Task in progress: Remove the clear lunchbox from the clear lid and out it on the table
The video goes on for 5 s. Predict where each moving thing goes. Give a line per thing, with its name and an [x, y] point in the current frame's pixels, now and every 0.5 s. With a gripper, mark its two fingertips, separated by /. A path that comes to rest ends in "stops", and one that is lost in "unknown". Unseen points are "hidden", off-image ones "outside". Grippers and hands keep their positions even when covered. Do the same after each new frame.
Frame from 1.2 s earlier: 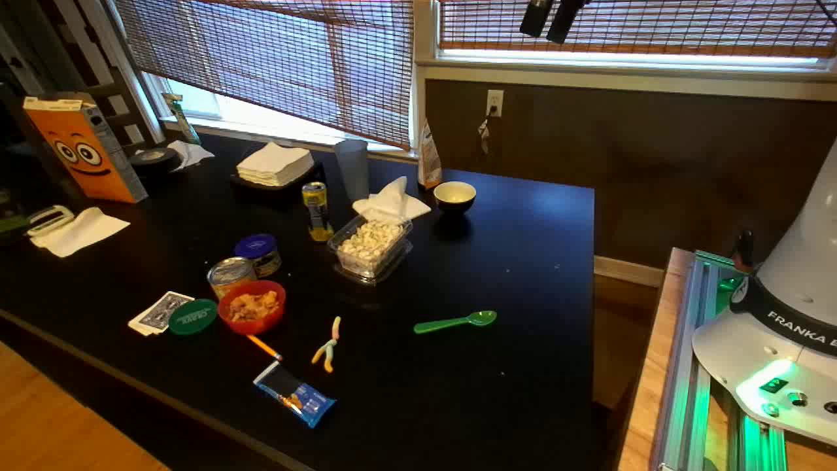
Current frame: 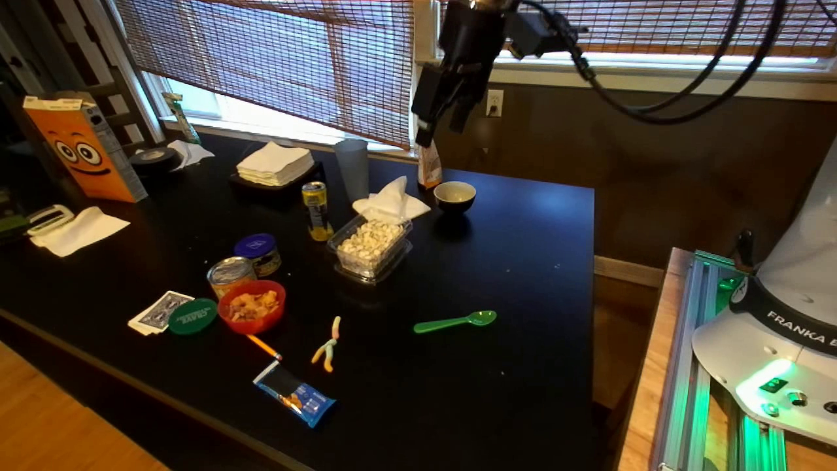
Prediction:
gripper: [454, 130]/[424, 143] [411, 140]/[383, 155] [400, 152]/[374, 168] [403, 161]/[381, 177] [412, 175]/[390, 192] [412, 199]/[392, 214] [398, 208]/[384, 219] [392, 211]/[384, 216] [396, 215]/[391, 219] stops

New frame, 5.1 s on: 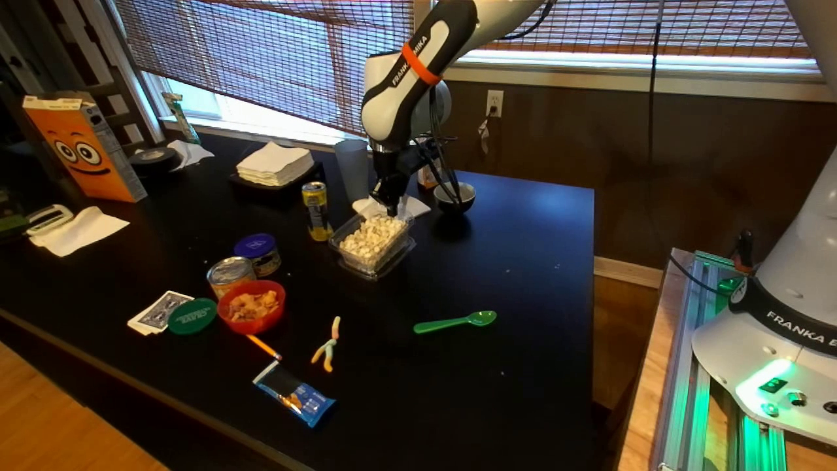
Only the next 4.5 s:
clear lunchbox with white food: [371, 239] [376, 241] [381, 242] [391, 234] [415, 226] [439, 226] [449, 241] [446, 252] [443, 260] [443, 263]
gripper: [394, 214]/[393, 215] [395, 211]/[394, 211] [398, 212]/[397, 212] [404, 209]/[403, 209] [424, 195]/[423, 195] [450, 195]/[449, 194] [458, 214]/[457, 214] [457, 223]/[456, 223] [454, 222]/[445, 221] [426, 206]/[406, 209]

